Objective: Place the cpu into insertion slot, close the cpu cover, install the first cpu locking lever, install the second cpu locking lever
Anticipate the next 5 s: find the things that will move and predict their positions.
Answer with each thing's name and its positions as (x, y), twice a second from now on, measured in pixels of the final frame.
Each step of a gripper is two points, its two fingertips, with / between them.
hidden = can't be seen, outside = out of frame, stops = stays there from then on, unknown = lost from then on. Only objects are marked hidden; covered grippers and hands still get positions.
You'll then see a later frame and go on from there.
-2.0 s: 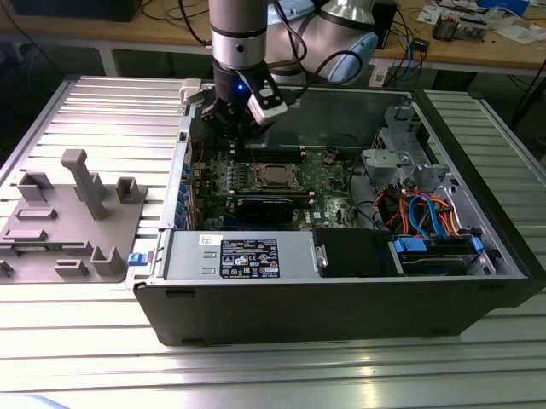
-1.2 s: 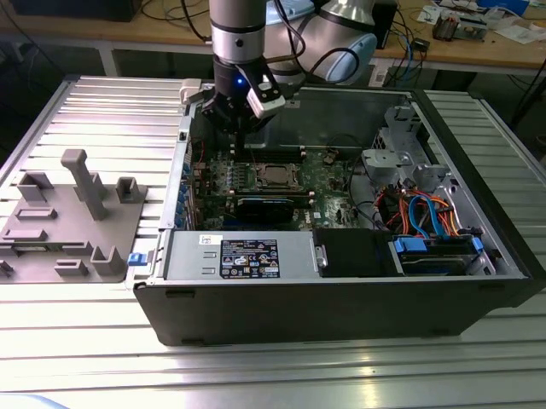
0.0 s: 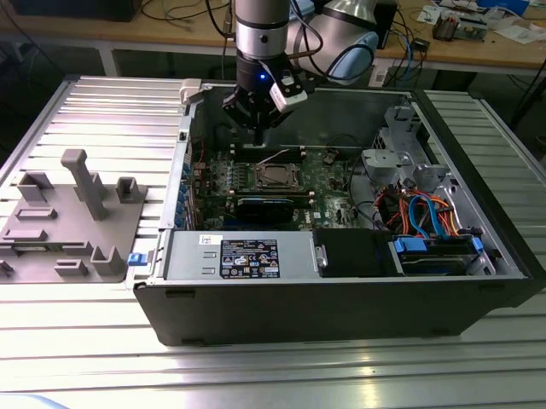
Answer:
gripper: (258, 144)/(257, 144) (258, 143)/(258, 143) (258, 143)/(258, 143) (260, 144)/(259, 144) (260, 145)/(259, 145) (260, 146)/(259, 146) (260, 146)/(259, 146) (262, 147)/(261, 147) (265, 148)/(265, 148) stops

